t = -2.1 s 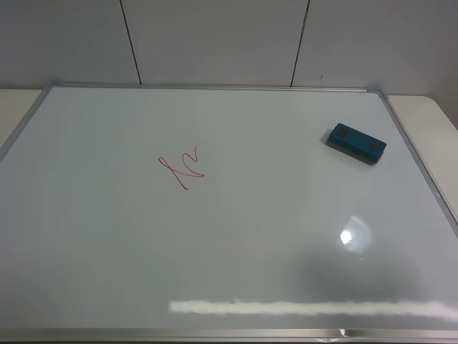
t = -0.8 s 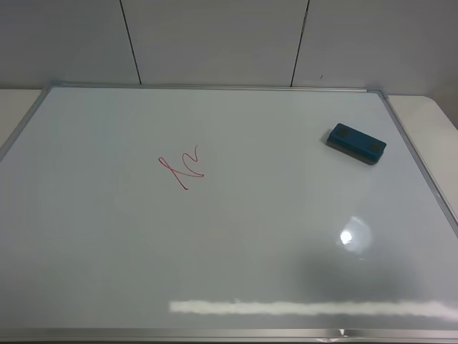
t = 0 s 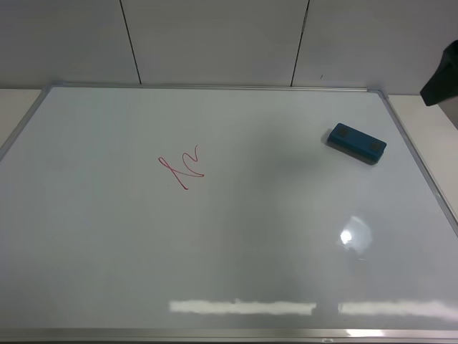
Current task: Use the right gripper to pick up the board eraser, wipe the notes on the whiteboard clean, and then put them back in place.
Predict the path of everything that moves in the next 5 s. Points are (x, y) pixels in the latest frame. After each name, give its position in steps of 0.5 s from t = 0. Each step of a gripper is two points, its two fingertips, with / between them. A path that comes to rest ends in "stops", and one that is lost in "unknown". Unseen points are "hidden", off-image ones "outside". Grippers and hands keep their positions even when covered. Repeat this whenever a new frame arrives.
blue board eraser: (356, 143) (356, 143) (356, 143) (356, 143) (356, 143) (356, 143) (356, 143) (356, 143) (355, 142) (352, 141) (309, 129)
black robot gripper: (427, 105)/(457, 82) (364, 117)/(408, 93) (351, 134)/(384, 118) (339, 145)/(369, 132) (332, 148)/(365, 132) (331, 151)/(365, 134) (333, 153)/(362, 135) (336, 152)/(359, 135) (340, 148)/(357, 134) (340, 146)/(355, 133) (294, 134)/(311, 120)

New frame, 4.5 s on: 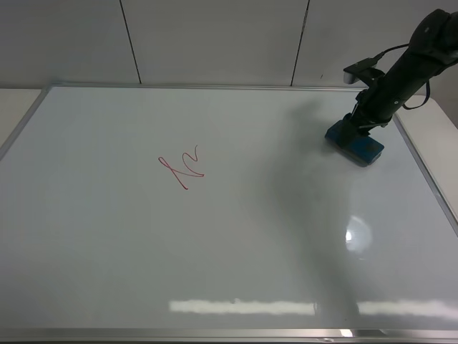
blue board eraser: (354, 142) (311, 129) (266, 120) (216, 146) (182, 164) (170, 171) (180, 172) (192, 168) (220, 154) (230, 150) (204, 163)
black robot gripper: (341, 147)/(356, 133) (296, 134)/(312, 121) (250, 124)/(268, 111) (198, 149)/(219, 135) (162, 165)/(186, 152) (150, 172)/(174, 159) (160, 176)/(183, 162) (172, 170)/(196, 158) (202, 156)/(226, 145) (213, 152)/(237, 141) (186, 166)/(209, 153)

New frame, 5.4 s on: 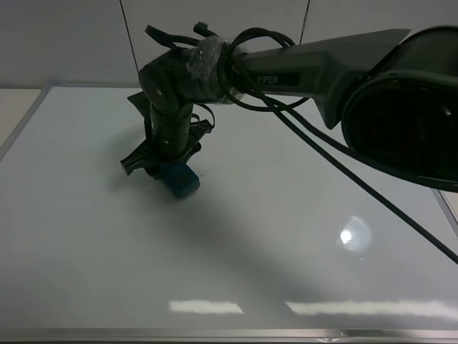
blue board eraser: (176, 176) (168, 177) (173, 170) (182, 165) (183, 163) (169, 172) (159, 185) (164, 186) (183, 178) (202, 169) (211, 165)
black robot gripper: (156, 178)/(180, 165) (147, 179)/(172, 166) (154, 171)/(179, 159) (164, 166)/(190, 156) (165, 163)/(191, 155) (150, 172)/(177, 163) (139, 187)/(165, 175) (144, 191)/(169, 176) (164, 183)/(187, 167) (184, 174)/(206, 159) (194, 171)/(215, 155)

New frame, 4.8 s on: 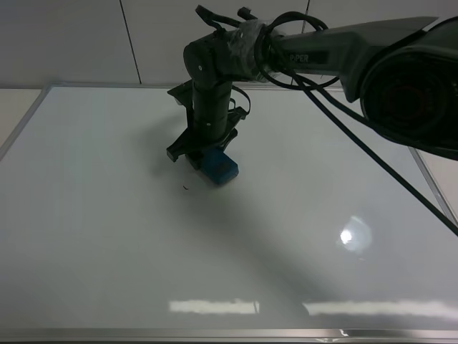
blue board eraser: (213, 163) (208, 168) (203, 172) (207, 170) (197, 182) (181, 196) (185, 195) (226, 162) (270, 123) (321, 133) (357, 157)
black robot gripper: (196, 169)/(217, 153) (191, 174)/(211, 158) (185, 178)/(206, 162) (190, 176)/(209, 160) (179, 191)/(197, 172) (164, 207)/(180, 187) (166, 205)/(185, 186) (207, 169)/(228, 154) (250, 126)/(275, 112) (298, 132)/(326, 121) (334, 155)/(364, 146)

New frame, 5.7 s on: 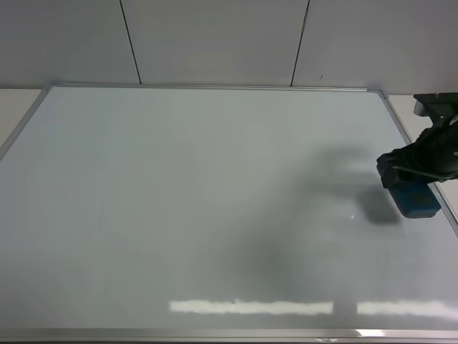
blue board eraser: (409, 192) (398, 200) (396, 199) (392, 196) stops
black robot gripper: (386, 188)/(419, 182) (375, 196)/(407, 189) (374, 194)/(406, 188) (363, 190)/(416, 189) (362, 192)/(417, 192) (369, 164)/(428, 168) (416, 101)/(452, 106) outside outside outside outside

